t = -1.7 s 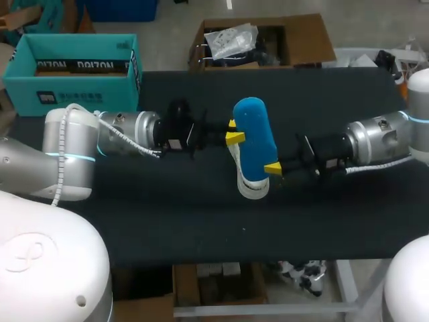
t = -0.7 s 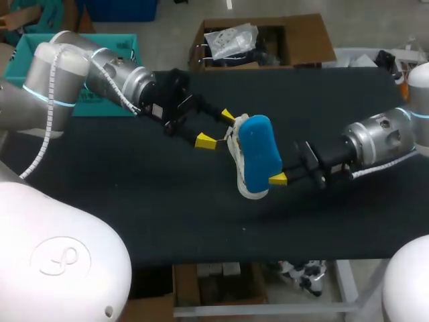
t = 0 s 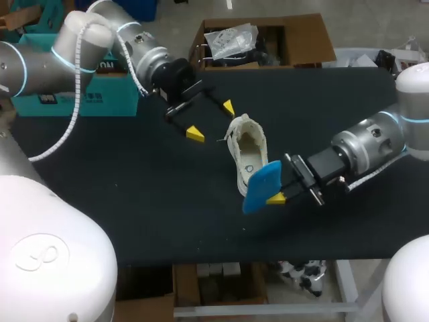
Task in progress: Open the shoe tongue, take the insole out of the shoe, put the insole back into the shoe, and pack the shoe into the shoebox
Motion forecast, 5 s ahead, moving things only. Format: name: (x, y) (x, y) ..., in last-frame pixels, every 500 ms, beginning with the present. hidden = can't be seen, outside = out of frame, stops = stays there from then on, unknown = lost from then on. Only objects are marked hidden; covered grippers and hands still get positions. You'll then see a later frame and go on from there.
blue and white insole: (262, 187) (265, 186) (268, 186) (269, 186) (267, 182) (265, 169) (263, 163) (258, 161) (250, 157) (247, 156) (250, 158)
robot's left gripper: (216, 122) (213, 124) (214, 123) (213, 123) (217, 120) (209, 134) (207, 152) (210, 157) (228, 161) (231, 161) (233, 159)
robot's right gripper: (271, 199) (275, 200) (277, 200) (276, 200) (276, 200) (276, 187) (271, 181) (269, 177) (259, 170) (258, 168) (263, 165)

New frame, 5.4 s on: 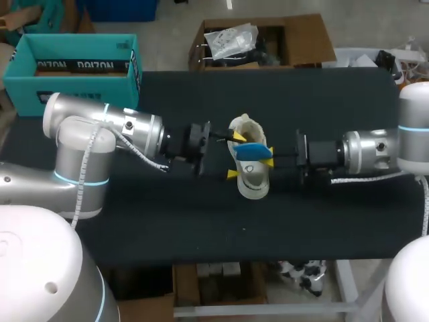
robot's left gripper: (238, 155) (241, 154) (239, 155) (237, 157) (238, 154) (238, 153) (238, 153) (237, 153) (240, 150) stops

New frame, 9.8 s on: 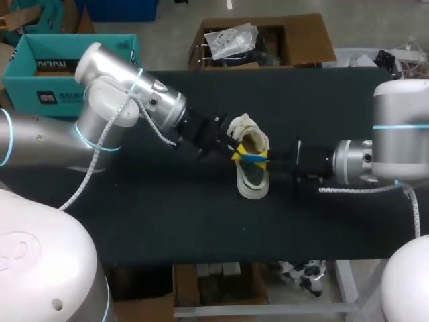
robot's left gripper: (242, 152) (243, 153) (243, 155) (243, 155) (243, 153) (244, 154) (243, 155) (243, 153) (232, 141) (209, 126) (205, 123)
robot's right gripper: (260, 162) (259, 161) (258, 162) (258, 163) (258, 162) (256, 163) (258, 165) (257, 163) (255, 171) (255, 178) (253, 171)

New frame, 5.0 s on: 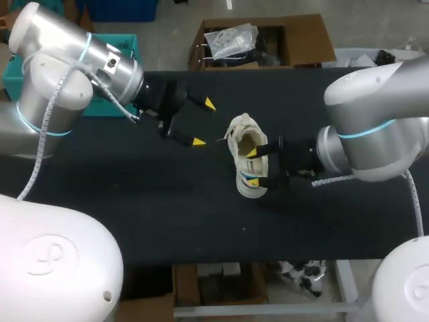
blue and white insole: (249, 159) (249, 159) (249, 159) (249, 159) (249, 159) (249, 159) (249, 159) (249, 159) (249, 159) (245, 156) (229, 142)
black and cream sneaker: (248, 155) (248, 155) (248, 155) (248, 156) (248, 156) (248, 156) (248, 156) (248, 156) (248, 156) (245, 154) (229, 139)
robot's left gripper: (205, 123) (199, 115) (199, 117) (205, 120) (207, 124) (214, 136) (218, 136) (227, 142) (231, 147) (229, 142) (220, 126)
robot's right gripper: (253, 171) (246, 166) (247, 177) (242, 171) (259, 164) (297, 164) (313, 153) (341, 151) (340, 152) (344, 149) (358, 142)

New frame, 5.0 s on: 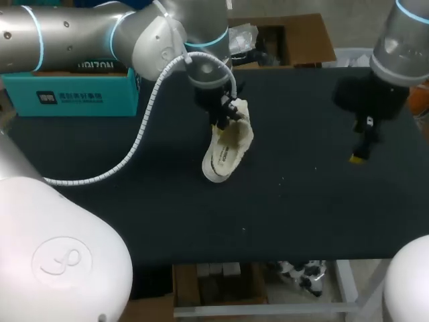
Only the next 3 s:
blue and white insole: (229, 142) (222, 128) (167, 78) (112, 27) (83, 36) (61, 59) (76, 71)
black and cream sneaker: (229, 139) (225, 125) (169, 75) (114, 25) (85, 33) (62, 56) (77, 68)
robot's left gripper: (220, 126) (216, 101) (177, 28) outside (54, 9) (52, 37) (69, 54)
robot's right gripper: (358, 142) (370, 149) stops

